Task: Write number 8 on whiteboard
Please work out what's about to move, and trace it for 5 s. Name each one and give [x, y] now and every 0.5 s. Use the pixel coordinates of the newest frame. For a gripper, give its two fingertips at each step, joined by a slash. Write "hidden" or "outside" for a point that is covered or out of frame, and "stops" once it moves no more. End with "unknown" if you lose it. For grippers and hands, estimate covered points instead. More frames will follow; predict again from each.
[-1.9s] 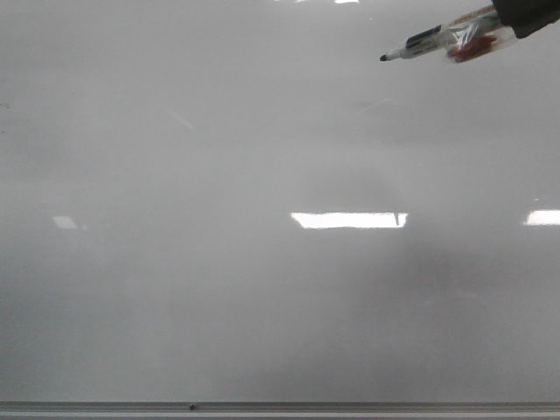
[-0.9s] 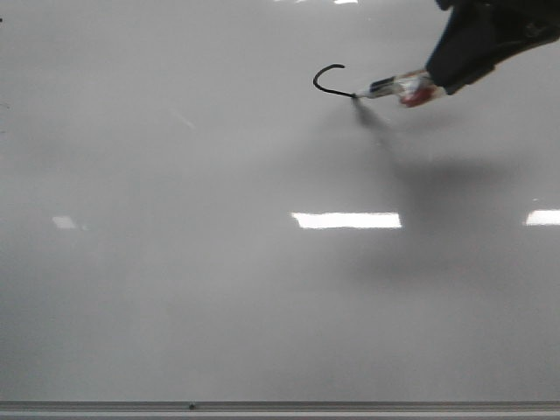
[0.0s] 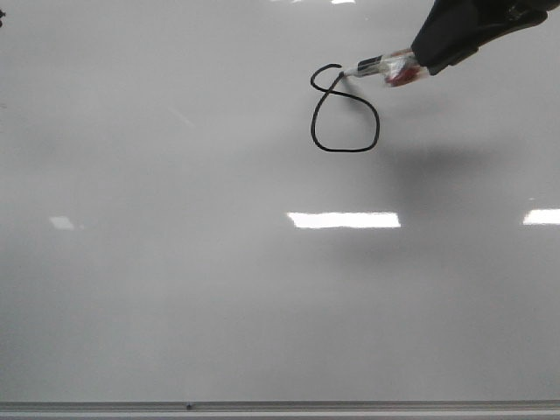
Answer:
black marker with red magnet: [400, 60] [408, 52] [431, 76] [437, 83] [421, 88] [101, 2] hidden hidden [1, 72] [0, 80] [0, 82]
left gripper: outside [112, 70]/[133, 37] [295, 119]/[316, 89] [376, 141]/[374, 106] [372, 147]/[366, 108] [95, 21]/[75, 8] outside outside [21, 57]/[5, 101] [10, 40]/[3, 103] outside
right gripper: [429, 66]/[417, 49] [502, 52]/[465, 18] [536, 64]/[491, 28] [541, 68]/[495, 33] [551, 70]/[513, 20] outside outside outside outside outside outside

